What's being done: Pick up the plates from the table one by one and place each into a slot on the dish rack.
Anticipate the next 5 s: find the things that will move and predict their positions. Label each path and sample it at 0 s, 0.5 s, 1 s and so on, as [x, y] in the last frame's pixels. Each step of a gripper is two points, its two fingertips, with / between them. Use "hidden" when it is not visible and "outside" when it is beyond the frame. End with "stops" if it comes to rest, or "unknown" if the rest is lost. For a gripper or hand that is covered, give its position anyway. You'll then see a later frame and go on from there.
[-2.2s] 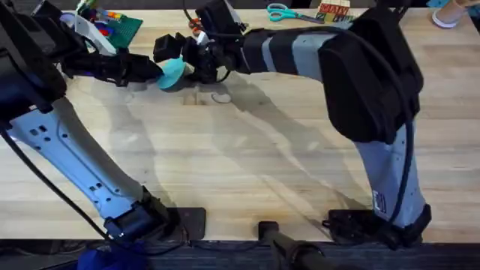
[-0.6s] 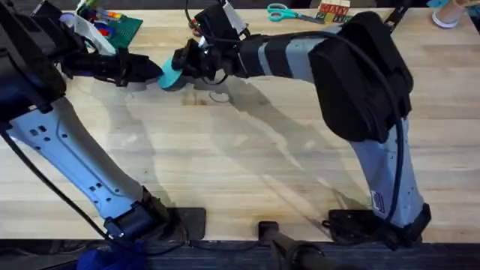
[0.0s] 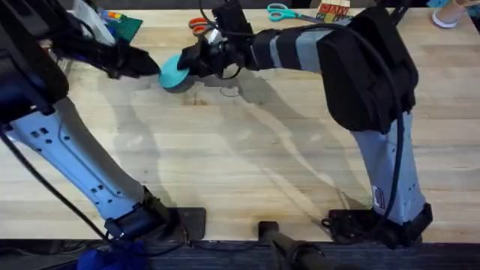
teal plate: [174, 71] [192, 54] [217, 33] [255, 22] [329, 9] [395, 2] [415, 7] [438, 9] [447, 11] [439, 6] [429, 4]
robot's left gripper: [157, 69]/[157, 69] [117, 14]/[117, 14] outside outside [130, 6]/[130, 6] [140, 14]/[140, 14] [121, 21]/[121, 21] [93, 15]/[149, 28] stops
robot's right gripper: [182, 67]/[182, 67] [199, 55]/[199, 55] [222, 27]/[222, 27] [262, 16]/[262, 16] outside outside [424, 3]/[424, 3] [448, 1]/[448, 1] [461, 2]/[461, 2] outside outside

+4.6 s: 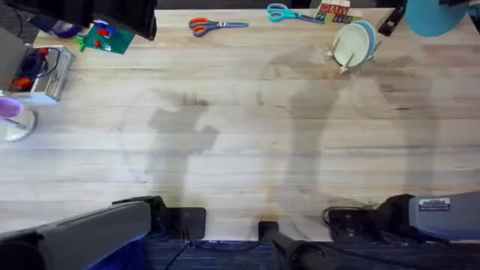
teal plate: [437, 5] [427, 3] [418, 2] [409, 7] [400, 15] [394, 19] [387, 21] [384, 24] [382, 28] [376, 30] [371, 33]
robot's right gripper: outside outside outside [415, 2]/[415, 2] [407, 10]/[407, 10] [397, 11]/[398, 11] [392, 16]/[392, 16] [389, 19]/[389, 19] [385, 24]/[385, 24] [382, 23]/[382, 23] [375, 29]/[375, 29]

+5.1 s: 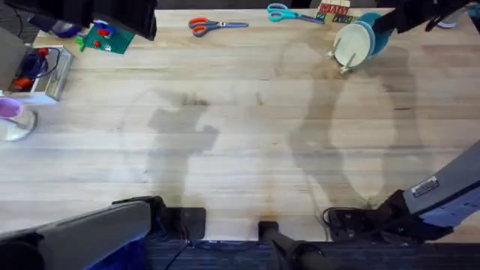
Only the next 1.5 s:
robot's right gripper: [375, 29]/[375, 29] [374, 30]/[376, 29] [374, 30]/[376, 28] [381, 19]/[386, 17]

